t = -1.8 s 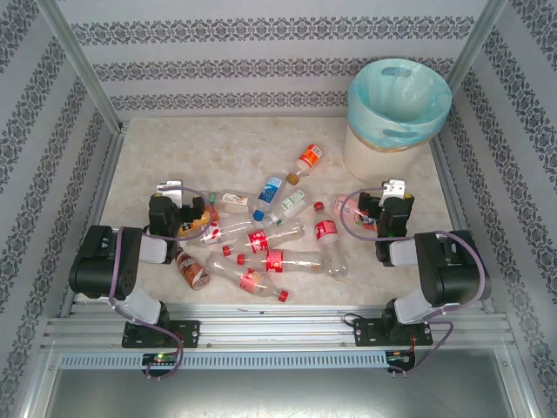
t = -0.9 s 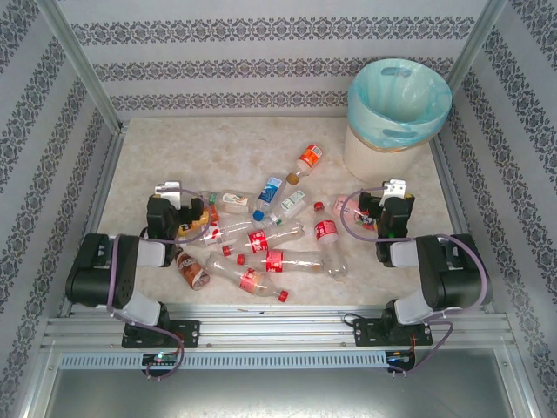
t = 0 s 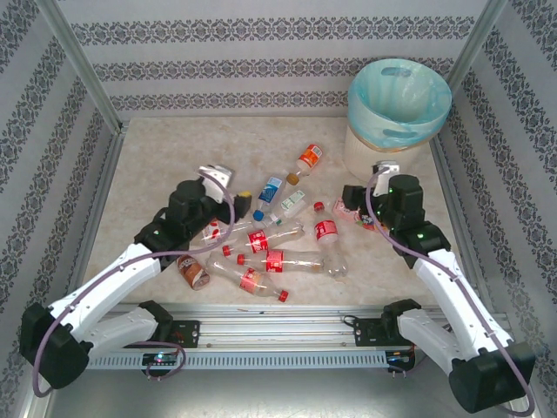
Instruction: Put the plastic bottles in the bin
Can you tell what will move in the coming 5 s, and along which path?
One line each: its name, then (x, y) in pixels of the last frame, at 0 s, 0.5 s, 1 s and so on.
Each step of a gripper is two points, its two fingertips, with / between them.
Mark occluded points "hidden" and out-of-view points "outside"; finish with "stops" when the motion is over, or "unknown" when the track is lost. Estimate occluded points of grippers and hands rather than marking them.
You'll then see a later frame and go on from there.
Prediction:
large clear cola bottle with red label: (246, 278) (246, 278) (246, 278) (247, 277) (248, 274) (247, 271) (247, 238) (246, 214) (249, 209) (266, 176) (283, 144)
robot's left gripper: (222, 180)/(247, 192) (249, 245)/(251, 273) (239, 264)/(233, 288) (241, 264)/(236, 285) (243, 264)/(239, 280) (243, 260)/(239, 276) (240, 225)/(245, 242) (241, 206)/(248, 219) (241, 208)/(249, 221) (238, 207)/(248, 225) (220, 192)/(243, 223)
robot's right gripper: (348, 187)/(372, 186) (326, 202)/(348, 195) (332, 197)/(356, 189) (330, 198)/(353, 191) (331, 199)/(355, 192) (332, 198)/(356, 191) (325, 184)/(346, 175) (293, 181)/(304, 167) (270, 193)/(278, 181) (269, 188)/(273, 182) (279, 171)/(284, 166)

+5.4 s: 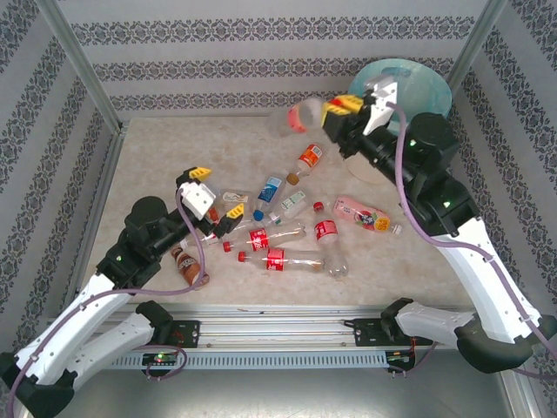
large clear cola bottle with red label: (297, 118) (369, 77) (401, 76) hidden hidden (388, 120) hidden (388, 120) stops
robot's left gripper: (214, 174)/(242, 203) (250, 153)/(275, 181) (269, 163)/(289, 187) (292, 157)/(308, 179) (294, 167)/(309, 190) (283, 162)/(301, 188) (238, 164)/(265, 180) (214, 222)/(238, 228) (203, 229)/(228, 230) (179, 218)/(208, 217) (172, 219)/(202, 219)
robot's right gripper: (325, 106)/(334, 102) (397, 49)/(409, 48) (398, 62)/(408, 62) (376, 93)/(384, 94) (371, 106)/(378, 107) (370, 89)/(391, 93) (366, 86)/(391, 88) (303, 174)/(320, 166) (275, 258)/(283, 238) (276, 272)/(281, 252) (275, 275)/(279, 257)

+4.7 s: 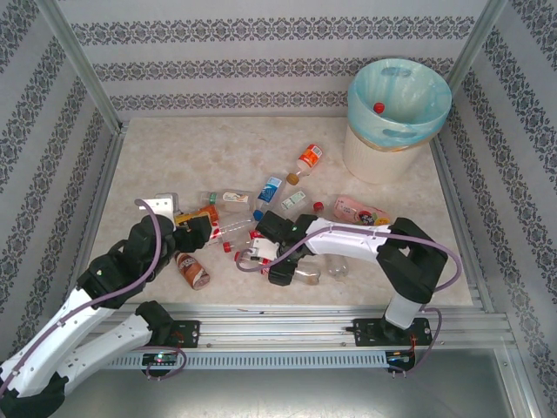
large clear cola bottle with red label: (278, 266) (273, 260) (291, 192) (291, 185) (286, 191) (281, 196) (277, 201) (277, 203) (282, 196) (331, 130) (385, 82)
robot's left gripper: (177, 219)/(205, 218) (174, 217)/(204, 219) (233, 203)/(253, 221) (275, 208)/(287, 237) (292, 211)/(298, 226) (283, 216)/(288, 228) (281, 220)/(287, 232) (279, 218)/(285, 231) (277, 219)/(283, 234) (252, 194)/(272, 224) (244, 201)/(264, 224)
robot's right gripper: (277, 278)/(282, 257) (272, 270)/(276, 253) (283, 204)/(293, 192) (283, 194)/(290, 183) (275, 196)/(282, 184) (262, 188)/(275, 168) (268, 179)/(276, 165) (269, 151)/(279, 134) (270, 150)/(272, 147) (346, 59)/(355, 54) (391, 36)/(401, 34)

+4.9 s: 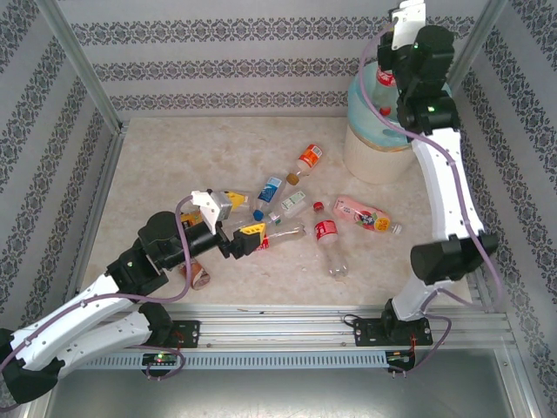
large clear cola bottle with red label: (386, 81) (385, 87) (384, 92) (383, 98) (383, 102) (383, 106) stops
robot's left gripper: (245, 200)/(265, 225) (236, 201)/(256, 222) (235, 204)/(255, 223) (230, 204)/(251, 223) (230, 205)/(251, 223) (231, 205)/(253, 223) (218, 202)/(245, 216) (250, 221)/(269, 235) (304, 248)/(328, 252) (323, 251)/(348, 250) (321, 257)/(338, 258)
robot's right gripper: (391, 26)/(402, 23) (394, 36)/(405, 34) (395, 21)/(405, 20) (387, 55)/(395, 54) (384, 82)/(392, 81) (382, 71)/(403, 72) (383, 79)/(408, 80) (332, 184)/(350, 182) (370, 185)/(392, 187) (384, 189)/(406, 193) (379, 191)/(401, 196)

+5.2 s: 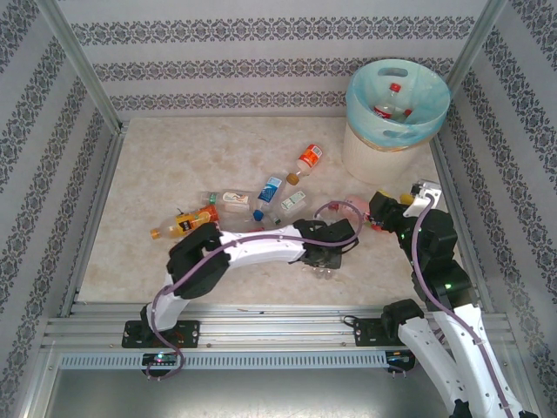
large clear cola bottle with red label: (327, 241) (302, 206) (291, 207) (288, 207) (293, 210) (318, 145) (389, 91) (392, 106) (395, 111) (398, 115) (401, 119)
robot's left gripper: (319, 257)/(333, 259) (287, 231)/(300, 238) (274, 225)/(286, 235) (271, 222)/(283, 232) (278, 225)/(289, 237) (257, 201)/(287, 223) (239, 197)/(271, 216) (229, 199)/(262, 215) (225, 203)/(258, 217) (218, 207)/(251, 218) (220, 207)/(254, 219)
robot's right gripper: (378, 191)/(400, 195) (336, 170)/(353, 167) (307, 173)/(319, 166) (308, 170)/(322, 164) (308, 166)/(312, 164) (338, 105)/(346, 102) (405, 30)/(418, 29) (411, 50)/(421, 48) (409, 60)/(419, 59) (417, 88)/(426, 88) (409, 100)/(423, 101)

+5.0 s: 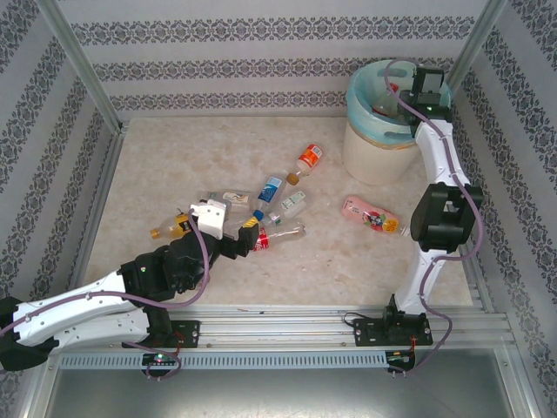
robot's left gripper: (220, 207)/(254, 219) (220, 207)/(253, 219) (230, 206)/(263, 222) (237, 209)/(268, 226) (236, 214)/(267, 230) (242, 219)/(272, 236) (248, 220)/(277, 236) (257, 225)/(285, 242) (264, 223)/(291, 241) stops
robot's right gripper: (409, 99)/(424, 101) (414, 70)/(441, 75) (387, 105)/(417, 106) (373, 203)/(398, 212) (420, 215)/(426, 237) (410, 219)/(411, 239) (407, 223)/(406, 242) (406, 224)/(404, 241) (407, 221)/(404, 235) (407, 219)/(404, 232) (408, 219)/(406, 225)

